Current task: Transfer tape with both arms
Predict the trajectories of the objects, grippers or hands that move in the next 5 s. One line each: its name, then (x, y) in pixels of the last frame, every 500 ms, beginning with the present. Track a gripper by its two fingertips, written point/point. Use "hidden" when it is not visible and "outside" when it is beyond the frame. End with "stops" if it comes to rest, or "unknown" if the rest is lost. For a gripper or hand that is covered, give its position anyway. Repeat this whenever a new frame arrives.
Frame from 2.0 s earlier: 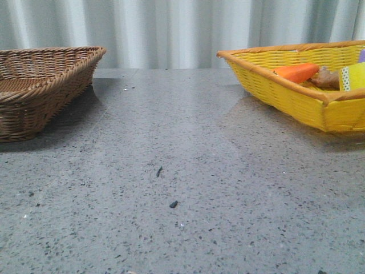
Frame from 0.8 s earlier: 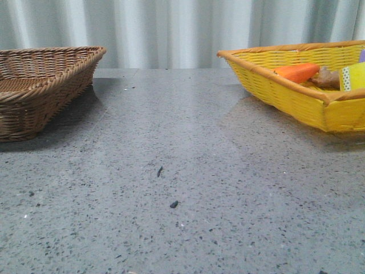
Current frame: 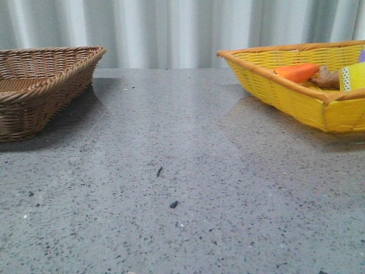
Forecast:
yellow tape roll: (356, 79) (356, 79) (356, 79) (356, 79) (356, 79) (356, 69) (355, 29) hidden hidden (177, 96) (177, 96)
right black gripper: outside outside outside outside (336, 70)/(364, 67) (342, 64)/(364, 61) (344, 16)/(362, 13) outside outside outside outside

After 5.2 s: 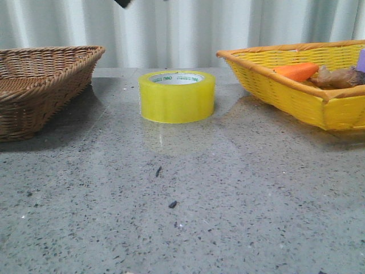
yellow tape roll: (177, 96) (177, 96) (123, 67) (69, 38) (15, 9) (15, 39) (16, 68) (16, 80) stops
left black gripper: (124, 7)/(166, 1) (130, 69)/(165, 73) outside outside outside outside outside outside outside outside outside

